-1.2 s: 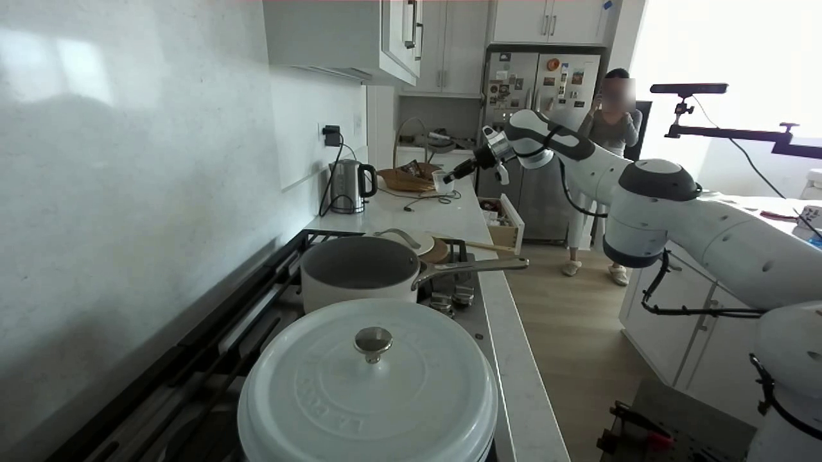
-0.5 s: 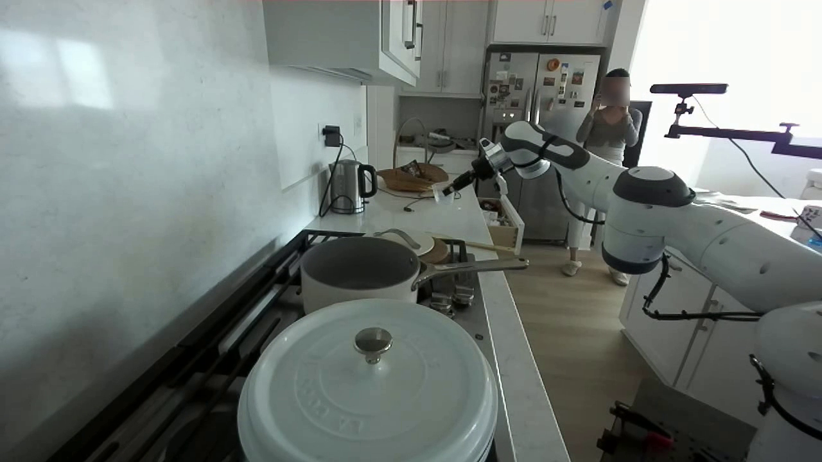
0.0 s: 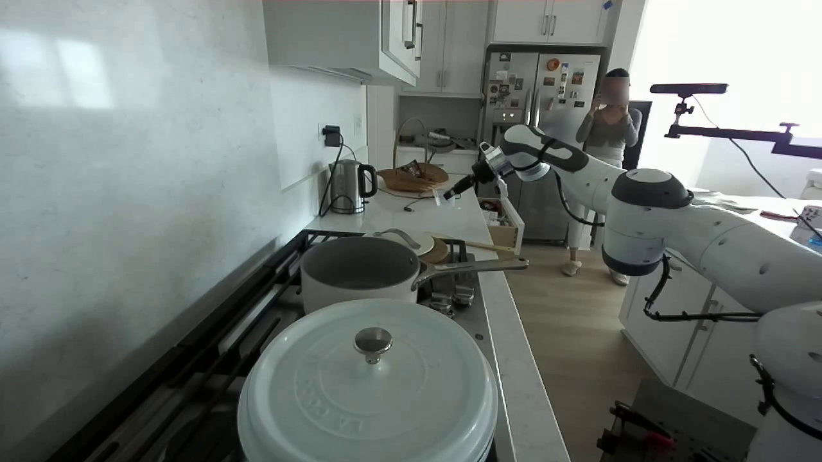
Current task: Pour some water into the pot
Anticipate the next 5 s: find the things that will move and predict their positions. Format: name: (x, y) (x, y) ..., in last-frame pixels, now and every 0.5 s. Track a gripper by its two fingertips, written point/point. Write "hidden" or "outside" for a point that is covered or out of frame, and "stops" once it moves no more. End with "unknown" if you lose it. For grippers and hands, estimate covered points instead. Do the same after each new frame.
clear plastic cup: (443, 198) (443, 198) (445, 202) (448, 207) (450, 209) (456, 219) stops
gripper: (446, 194)/(444, 197) (446, 194)/(444, 197) (447, 196)/(445, 199) (450, 204)/(449, 207) (450, 208)/(449, 211) (453, 207)/(450, 211) (453, 207)/(451, 211) (456, 207)/(453, 210) (467, 231)/(464, 234) stops

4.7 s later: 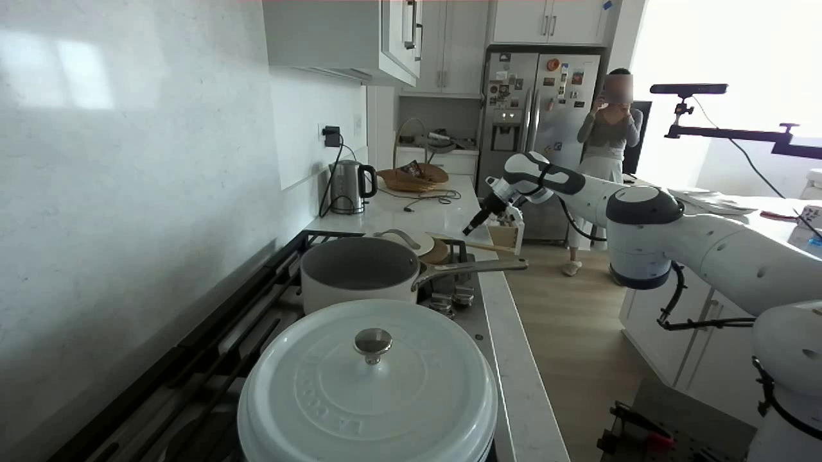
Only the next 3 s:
gripper: (467, 230)/(464, 233) (467, 228)/(463, 231) (463, 199)/(460, 204) (464, 188)/(462, 194) (464, 190)/(462, 196) (465, 193)/(471, 201) (468, 176)/(479, 187)

